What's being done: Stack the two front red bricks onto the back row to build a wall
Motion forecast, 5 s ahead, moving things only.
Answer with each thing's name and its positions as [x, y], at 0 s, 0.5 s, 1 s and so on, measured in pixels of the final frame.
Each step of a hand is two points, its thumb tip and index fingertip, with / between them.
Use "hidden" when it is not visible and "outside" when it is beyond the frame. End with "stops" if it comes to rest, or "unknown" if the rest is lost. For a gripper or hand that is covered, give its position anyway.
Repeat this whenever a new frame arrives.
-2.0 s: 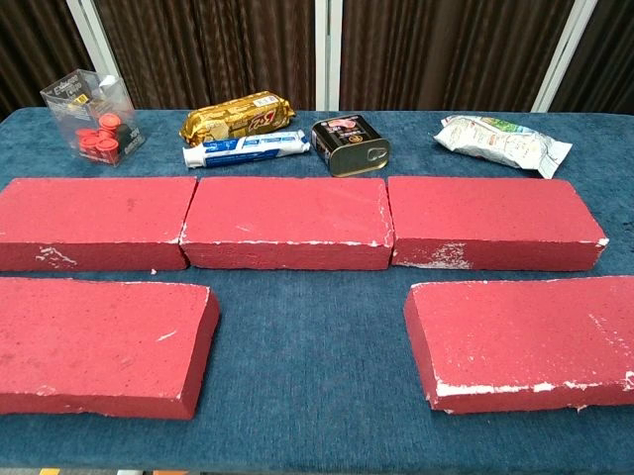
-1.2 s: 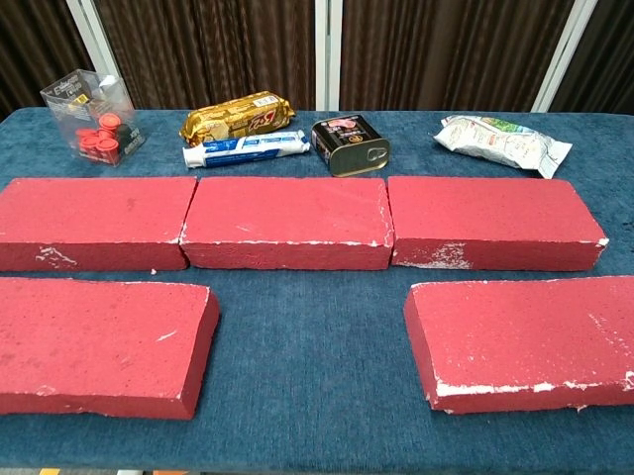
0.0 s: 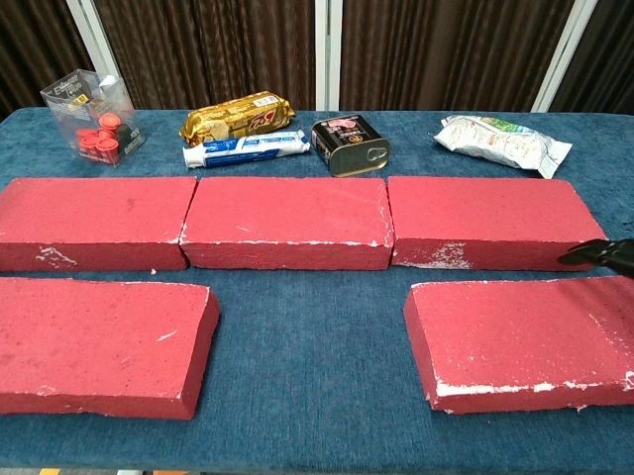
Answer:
red brick with chipped white edge: [551, 342] [551, 342] [548, 340] [544, 337] [542, 337] [541, 336] [536, 315] [501, 240] [425, 150] [383, 178] [385, 193]
right robot hand: [632, 401]/[558, 260] [601, 413]/[514, 270] [574, 403]/[495, 268] [560, 401]/[485, 270] [554, 404]/[479, 270] [552, 401]/[479, 265] [550, 382]/[477, 239] [515, 307]/[444, 162] [428, 204]/[373, 81] [383, 220]/[337, 118] [384, 235]/[342, 138]

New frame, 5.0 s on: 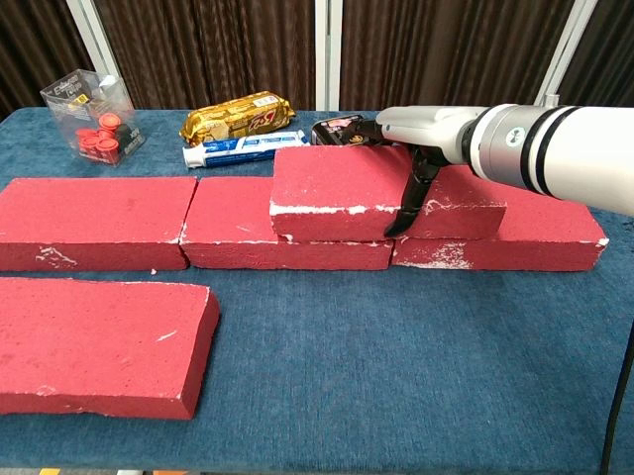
left robot hand: outside outside outside outside outside outside outside outside [0, 356]/[39, 212] [19, 402]/[102, 256] [50, 406]/[131, 264]
right robot hand: [384, 235]/[342, 138] [382, 232]/[344, 135] [381, 233]/[344, 135] [381, 237]/[344, 139] [381, 237]/[344, 139] [381, 234]/[339, 133] [384, 218]/[341, 111] [437, 127]/[401, 2] [505, 85]/[485, 0] [516, 92]/[506, 0] [523, 101]/[522, 2]

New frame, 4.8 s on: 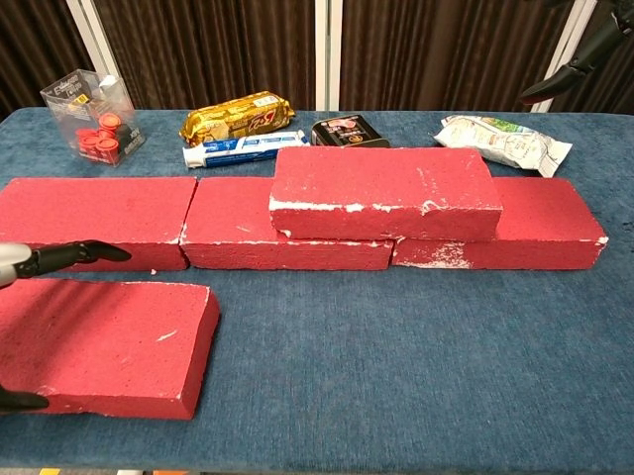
red brick with small white scratch: [74, 345] [74, 345] [74, 343] [63, 326] [26, 239] [79, 180] [127, 184] [143, 186] [147, 189] [152, 192] [156, 194]
left robot hand: [48, 403]/[130, 256] [52, 412]/[132, 275] [54, 409]/[130, 275] [44, 392]/[115, 257] [0, 301]/[61, 165] [59, 226]/[120, 122] [121, 223]/[174, 134] [144, 223]/[189, 139] [151, 226]/[192, 142] [157, 229]/[196, 144] [161, 230]/[200, 146]
right robot hand: [520, 99]/[515, 0] [527, 105]/[532, 6] [531, 108]/[524, 3] [536, 108]/[522, 1] [542, 103]/[542, 1] [540, 106]/[532, 2] [545, 108]/[531, 2] [553, 109]/[539, 3] [557, 110]/[542, 4] [557, 116]/[538, 2] [559, 118]/[539, 5]

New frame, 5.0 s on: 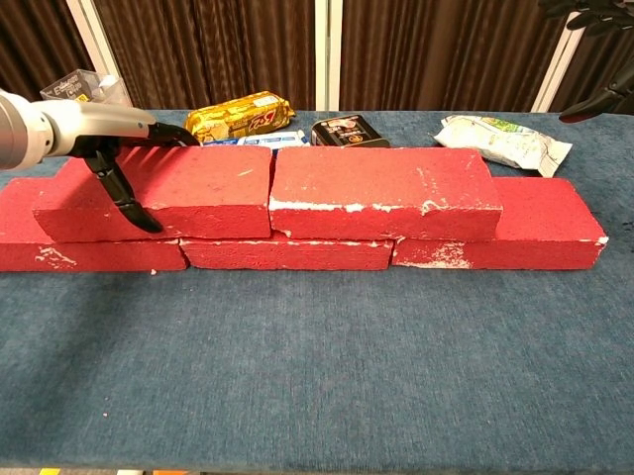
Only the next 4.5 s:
red brick with chipped white edge: [383, 193] [383, 193] [383, 193] [388, 192] [391, 193] [394, 193] stops
red brick with small white scratch: [156, 194] [155, 196] [154, 197] [163, 193] [165, 194] [168, 196] stops
left robot hand: [161, 230]/[200, 146] [161, 233]/[199, 148] [160, 234]/[198, 149] [169, 228]/[206, 144] [171, 229]/[209, 147] [173, 232]/[212, 149] [175, 231]/[216, 147] [174, 225]/[217, 139] [155, 205]/[199, 113] [93, 148]/[137, 39]
right robot hand: [559, 118]/[539, 5] [560, 119]/[541, 7] [560, 119]/[540, 7] [558, 121]/[539, 9] [559, 121]/[541, 10] [561, 120]/[544, 9] [564, 120]/[547, 9] [568, 119]/[552, 8] [577, 113]/[562, 6] [595, 102]/[584, 0]

